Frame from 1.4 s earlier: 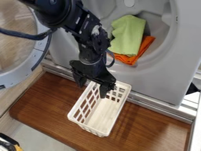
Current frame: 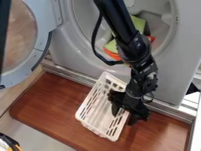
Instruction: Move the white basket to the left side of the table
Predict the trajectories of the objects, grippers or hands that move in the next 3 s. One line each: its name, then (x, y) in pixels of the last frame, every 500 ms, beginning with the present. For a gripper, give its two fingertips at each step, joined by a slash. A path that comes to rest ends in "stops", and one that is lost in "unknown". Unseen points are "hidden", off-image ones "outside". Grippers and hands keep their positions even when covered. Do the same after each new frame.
white plastic basket: (104, 107) (95, 98) (85, 89) (58, 89) (46, 91) (45, 92) (49, 93)
black robot gripper: (115, 116)/(130, 125) (108, 101)/(118, 109) (101, 86)/(107, 92) (71, 84)/(78, 91) (58, 87)/(64, 93) (57, 87)/(65, 94) (60, 82)/(76, 89)

